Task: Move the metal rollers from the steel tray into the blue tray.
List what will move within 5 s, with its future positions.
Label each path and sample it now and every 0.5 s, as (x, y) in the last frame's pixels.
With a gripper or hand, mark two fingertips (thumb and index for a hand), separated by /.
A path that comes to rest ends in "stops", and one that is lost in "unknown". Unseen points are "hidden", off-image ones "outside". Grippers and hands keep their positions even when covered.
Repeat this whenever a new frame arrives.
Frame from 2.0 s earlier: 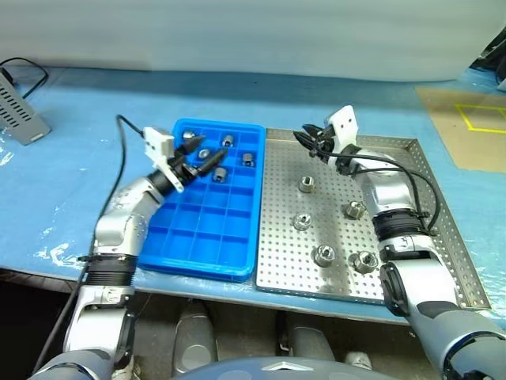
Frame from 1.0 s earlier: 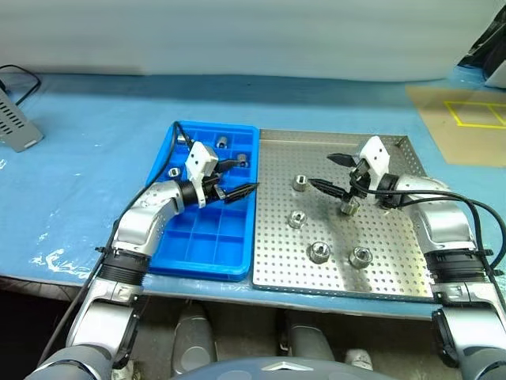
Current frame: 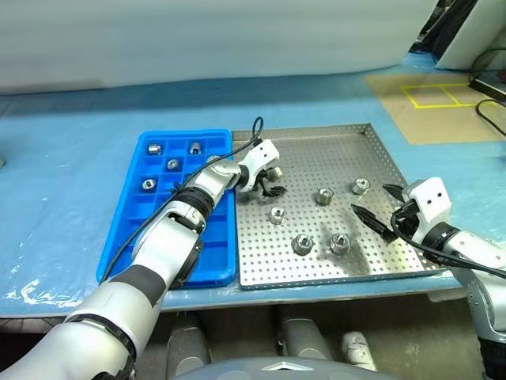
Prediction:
metal roller: (274, 173) (280, 164) (288, 157) (299, 148) (304, 139) (308, 138) (343, 146) (351, 148) (360, 151) (330, 143) (303, 135)
metal roller: (277, 215) (278, 216) (277, 216) (279, 217) (277, 216) (271, 155) (186, 160) hidden hidden (153, 227) (136, 241)
metal roller: (324, 196) (325, 197) (325, 197) (327, 198) (323, 196) (327, 198) (353, 211) hidden hidden (340, 201) (322, 194)
metal roller: (361, 186) (362, 187) (361, 186) (363, 187) (359, 185) (363, 188) (398, 204) (405, 209) (414, 214) (384, 196) (357, 182)
metal roller: (303, 245) (303, 245) (303, 246) (304, 246) (301, 245) (304, 246) (327, 257) (331, 259) (337, 260) (318, 250) (301, 242)
metal roller: (340, 244) (341, 245) (341, 245) (342, 246) (339, 243) (342, 245) (365, 263) hidden (373, 267) (356, 253) (338, 240)
left gripper: (278, 169)/(286, 190) (280, 160)/(284, 170) (282, 163)/(286, 171) (279, 193)/(284, 215) (285, 210)/(289, 228) (280, 148)/(289, 161) (179, 150)/(202, 156) (174, 169)/(201, 175) (183, 165)/(213, 172) (283, 156)/(304, 175) (305, 166)/(324, 185)
right gripper: (383, 186)/(351, 205) (378, 179)/(346, 197) (370, 176)/(339, 194) (367, 175)/(337, 195) (368, 175)/(338, 194) (344, 158)/(317, 177) (273, 139)/(255, 163) (263, 143)/(247, 167) (265, 142)/(251, 167) (353, 150)/(327, 170) (418, 170)/(380, 185)

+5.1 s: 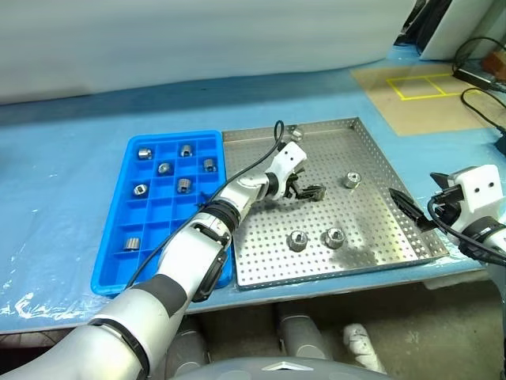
metal roller: (297, 134) (276, 132) (264, 131) (326, 143) (360, 151) (338, 146) (306, 138) (268, 132) (242, 131) (233, 131) (218, 132)
metal roller: (132, 244) (117, 262) (107, 270) hidden hidden hidden hidden (110, 266) (91, 287) (84, 300) (74, 319)
metal roller: (317, 192) (301, 187) (287, 162) (226, 156) (203, 182) (192, 196) (169, 207) (139, 223) (118, 239) (110, 248) (98, 262)
metal roller: (352, 180) (332, 172) (320, 169) (381, 197) (414, 213) (392, 202) (361, 185) (324, 169) (300, 163) (293, 161) (280, 160)
metal roller: (297, 241) (286, 237) (278, 236) (319, 253) (339, 261) (323, 253) (304, 244) (280, 236) (265, 234) (259, 235) (251, 236)
metal roller: (334, 237) (321, 231) (313, 228) hidden hidden hidden hidden (314, 228) (296, 222) (290, 221) (281, 219)
left gripper: (305, 169)/(325, 188) (301, 177)/(311, 192) (288, 154)/(300, 167) (222, 149)/(241, 158) (195, 175)/(216, 180) (225, 175)/(246, 183) (272, 166)/(293, 178) (298, 160)/(319, 177) (298, 155)/(319, 171) (291, 154)/(305, 165) (279, 155)/(285, 165)
right gripper: (430, 174)/(389, 188) (440, 185)/(396, 199) (398, 162)/(360, 178) (287, 137)/(267, 160) (257, 139)/(242, 165) (315, 151)/(291, 172) (410, 169)/(370, 183) (483, 196)/(430, 203) (489, 201)/(436, 209) (504, 218)/(456, 225) (504, 222)/(484, 231)

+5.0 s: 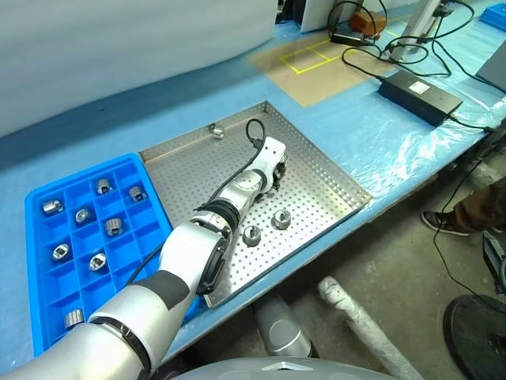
metal roller: (218, 132) (219, 132) (229, 132) (270, 131) (322, 139) (320, 139) (291, 133) hidden hidden (364, 150) (361, 150)
metal roller: (74, 319) (76, 317) (85, 308) (118, 271) hidden (155, 240) (129, 258) (132, 255) (171, 227) (183, 218) hidden
metal roller: (98, 262) (100, 261) (109, 253) (145, 226) hidden (185, 206) (158, 217) (161, 216) (203, 198) (215, 193) (212, 192)
metal roller: (280, 160) (283, 153) (292, 151) (328, 158) hidden hidden (346, 166) (338, 164) hidden (423, 206) (420, 204)
metal roller: (251, 236) (253, 234) (259, 233) (288, 236) (321, 248) (320, 247) (301, 216) (288, 170) (216, 180) (191, 240) (196, 244)
metal roller: (281, 219) (282, 218) (290, 219) (321, 227) (360, 247) (358, 246) (332, 233) (336, 236) (373, 260) hidden (379, 268)
left gripper: (279, 155)/(285, 165) (279, 153)/(295, 161) (283, 149)/(307, 161) (293, 139)/(311, 160) (299, 177)/(310, 206) (330, 215)/(331, 247) (318, 206)/(317, 232) (306, 159)/(315, 178) (226, 162)/(241, 177) (206, 219)/(218, 237) (210, 196)/(229, 224)
right gripper: (504, 222)/(484, 231) (488, 206)/(452, 212) (451, 185)/(404, 191) (356, 161)/(327, 180) (341, 173)/(317, 192) (394, 182)/(363, 202) (405, 170)/(369, 190) (355, 141)/(327, 161) (281, 127)/(263, 152) (264, 136)/(250, 164) (282, 141)/(266, 166)

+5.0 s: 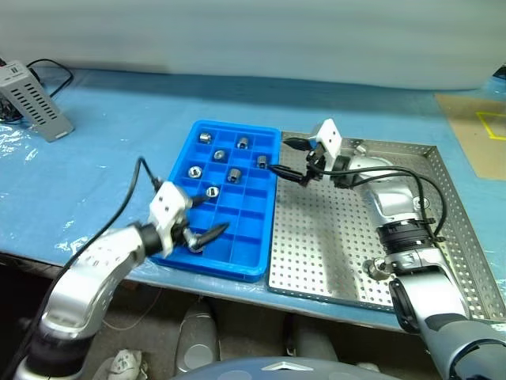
metal roller: (361, 150) (335, 143) (320, 139) (325, 141) (347, 146) (355, 149) (352, 149) (353, 149) hidden hidden (360, 149)
metal roller: (420, 204) hidden (377, 182) (383, 185) (406, 197) (412, 203) (409, 201) (410, 202) hidden hidden hidden
metal roller: (196, 244) (181, 249) (172, 251) (174, 251) (187, 243) (192, 241) (191, 240) (191, 240) (187, 241) (192, 239) (195, 237)
metal roller: (379, 268) (362, 255) (350, 242) (333, 213) (255, 164) (236, 191) (222, 207) (222, 222) (220, 221) (224, 220) (227, 218)
left gripper: (210, 196)/(229, 224) (267, 176)/(283, 203) (266, 174)/(278, 201) (238, 165)/(253, 189) (183, 149)/(206, 170) (174, 159)/(200, 178) (174, 156)/(200, 175) (179, 156)/(204, 174) (212, 146)/(234, 167) (215, 138)/(242, 155) (217, 131)/(247, 146)
right gripper: (282, 141)/(266, 166) (349, 165)/(328, 191) (356, 216)/(342, 242) (322, 202)/(318, 216) (248, 155)/(245, 169) (227, 180)/(225, 197) (219, 188)/(214, 207) (254, 149)/(242, 173) (335, 97)/(328, 115) (355, 118)/(344, 127) (372, 136)/(359, 138)

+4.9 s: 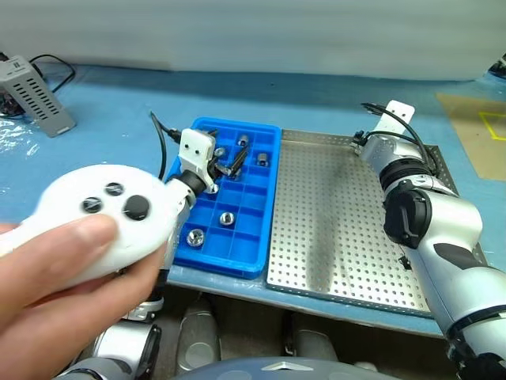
metal roller: (360, 149) hidden hidden hidden (328, 146) (272, 140) (250, 168) (250, 194) hidden hidden hidden
metal roller: hidden hidden hidden hidden hidden hidden hidden (413, 199) (398, 192) (383, 185) (379, 182)
metal roller: (195, 237) hidden hidden (199, 235) (195, 236) (192, 238) (192, 237) (192, 237) (183, 242) (174, 247) (171, 250)
metal roller: (227, 218) hidden hidden (230, 218) (226, 218) (222, 219) (222, 219) (222, 219) (213, 222) (204, 226) (201, 227)
white handheld controller: (92, 225) (194, 194) (210, 190) (89, 198) hidden hidden hidden hidden hidden hidden hidden
left gripper: (218, 131)/(248, 146) (213, 132)/(244, 146) (211, 132)/(240, 146) (200, 132)/(230, 148) (180, 134)/(208, 151) (180, 146)/(203, 164) (188, 162)/(210, 179) (190, 167)/(212, 185) (239, 164)/(257, 185) (269, 163)/(285, 185) (268, 164)/(283, 186)
right gripper: (370, 135)/(357, 136) (379, 142)/(366, 145) (380, 143)/(367, 147) (376, 143)/(364, 149) (338, 137)/(328, 142) (284, 132)/(277, 136) (259, 154)/(254, 162) (258, 173)/(253, 183) (330, 150)/(316, 156) (385, 145)/(363, 149) (381, 161)/(360, 163)
human left hand: (113, 226)/(161, 241) (219, 186)/(226, 216) (238, 183)/(241, 211) (102, 192)/(155, 213) outside outside outside outside outside outside outside

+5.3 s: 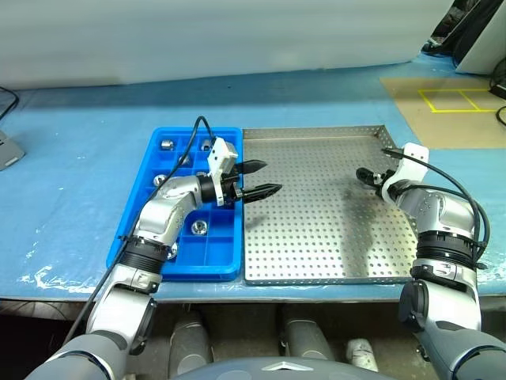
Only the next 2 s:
metal roller: hidden (232, 199) (256, 197) stops
metal roller: hidden (150, 227) (176, 214) (182, 211) (180, 211)
metal roller: hidden (183, 197) (209, 190) (214, 188) (213, 188)
metal roller: (377, 180) (321, 136) (266, 204) (251, 236) (245, 252)
metal roller: (169, 251) (171, 250) (193, 238) (198, 235) (197, 235)
metal roller: (199, 228) (202, 227) (224, 221) stops
left gripper: (267, 164)/(282, 186) (227, 155)/(245, 175) (169, 167)/(195, 183) (132, 171)/(161, 182) (100, 173)/(132, 179)
right gripper: (379, 171)/(357, 172) (322, 129)/(305, 132) (255, 199)/(254, 213) (240, 217)/(242, 240) (239, 215)/(240, 245)

